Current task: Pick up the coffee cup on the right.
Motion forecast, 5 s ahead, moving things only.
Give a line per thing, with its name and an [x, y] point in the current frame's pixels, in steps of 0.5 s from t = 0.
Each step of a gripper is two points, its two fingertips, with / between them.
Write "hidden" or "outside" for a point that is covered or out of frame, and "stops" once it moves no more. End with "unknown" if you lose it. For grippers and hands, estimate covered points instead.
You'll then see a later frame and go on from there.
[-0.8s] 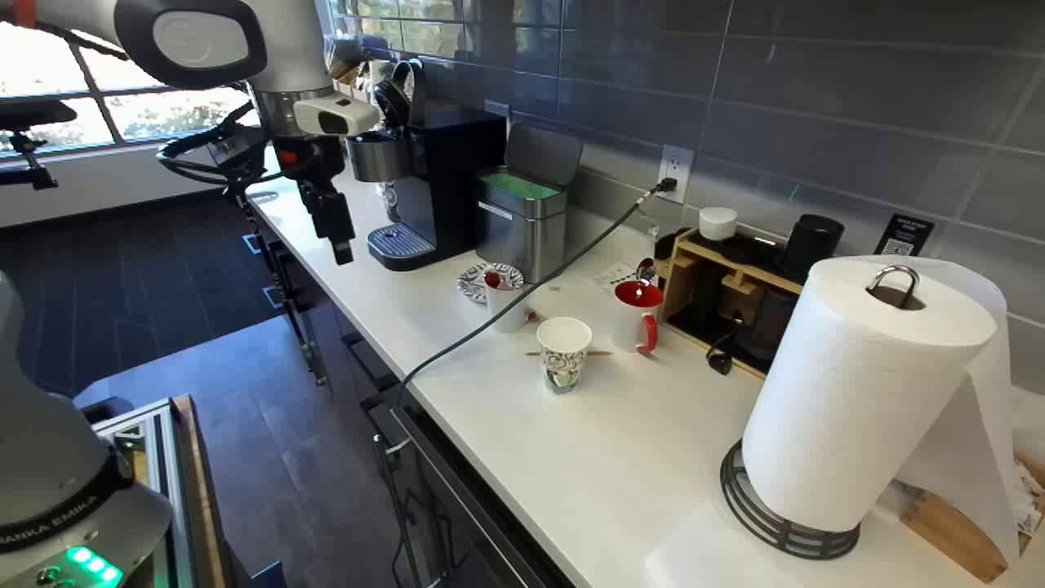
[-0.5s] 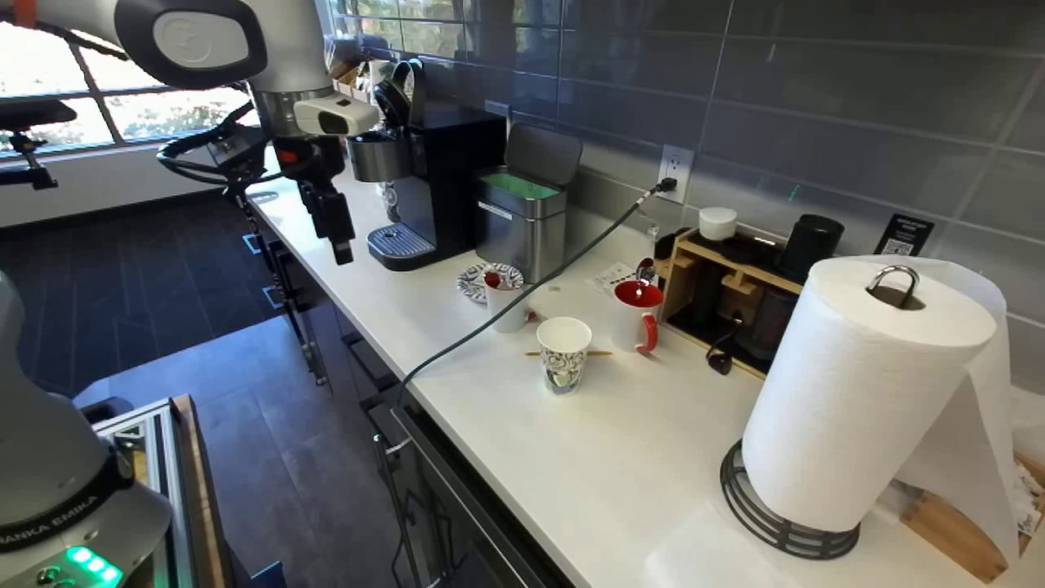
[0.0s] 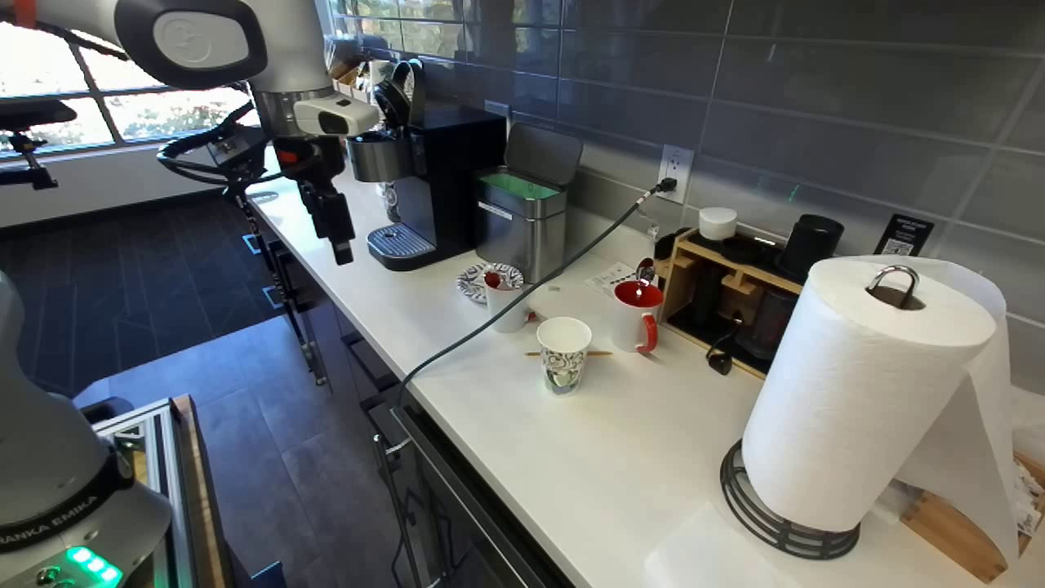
patterned paper cup: [563, 354] [563, 354] [563, 354] [563, 354] [563, 354] [563, 354] [563, 354] [564, 355] [565, 356] [554, 319] [520, 244]
gripper: [347, 263]/[327, 239] [347, 263]/[327, 239] [405, 248]/[392, 220] [493, 264]/[490, 231] [512, 264]/[509, 230] [519, 287]/[522, 252] [535, 347]/[556, 311] [549, 369]/[566, 341] [560, 359]/[564, 352] [556, 319]/[556, 318] [523, 252]/[523, 250]

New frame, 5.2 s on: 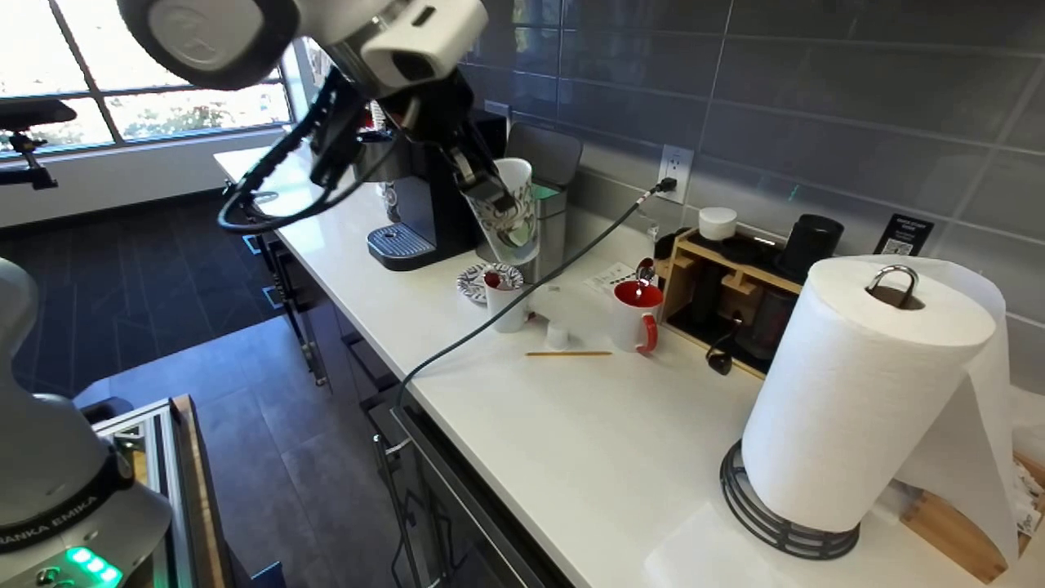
patterned paper cup: [505, 211] [470, 60] hidden hidden hidden hidden hidden hidden hidden hidden hidden
gripper: [507, 207]/[507, 205] outside outside outside outside outside outside outside outside outside outside

